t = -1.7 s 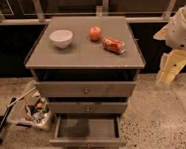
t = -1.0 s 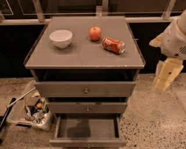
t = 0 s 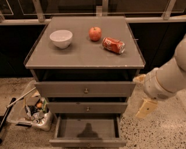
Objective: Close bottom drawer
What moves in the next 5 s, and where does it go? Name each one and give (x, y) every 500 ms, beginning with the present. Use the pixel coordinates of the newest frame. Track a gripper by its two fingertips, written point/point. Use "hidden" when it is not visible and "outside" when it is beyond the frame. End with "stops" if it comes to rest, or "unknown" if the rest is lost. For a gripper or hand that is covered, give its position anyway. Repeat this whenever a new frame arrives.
robot gripper with yellow fingers: (133, 80)/(139, 117) (133, 92)/(132, 113) (130, 101)/(126, 116) (125, 111)/(122, 121) (119, 122)/(117, 128) (115, 129)/(114, 133) (113, 131)/(112, 135) (111, 134)/(110, 138) (109, 138)/(108, 141) (107, 140)/(107, 144) (105, 143)/(105, 146)

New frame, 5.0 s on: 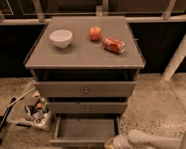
grey bottom drawer with metal knob: (88, 131) (88, 131) (88, 131) (88, 131) (88, 129) (88, 127) (88, 126) stops
robot gripper with yellow fingers: (105, 143)/(105, 146) (105, 145)/(104, 148) (104, 146)/(103, 148) (103, 145)/(103, 148) (104, 142)/(103, 148) (105, 138)/(104, 148) (101, 133)/(100, 141) (96, 126)/(95, 129) (98, 123)/(97, 125) (100, 124)/(100, 127) (102, 125)/(102, 128)

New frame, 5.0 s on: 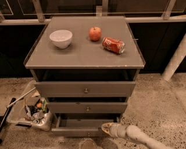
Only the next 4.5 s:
grey bottom drawer with metal knob: (88, 125) (88, 125) (88, 125) (88, 125) (88, 125) (88, 124) (89, 123) (89, 120) (89, 119) (89, 119)
robot gripper with yellow fingers: (102, 125)/(102, 128) (102, 130)/(102, 132) (102, 134)/(101, 136) (102, 135)/(101, 137) (101, 136)/(101, 138) (101, 135)/(100, 141) (101, 130)/(98, 148) (100, 124)/(96, 141) (102, 121)/(100, 129) (102, 121)/(100, 135)

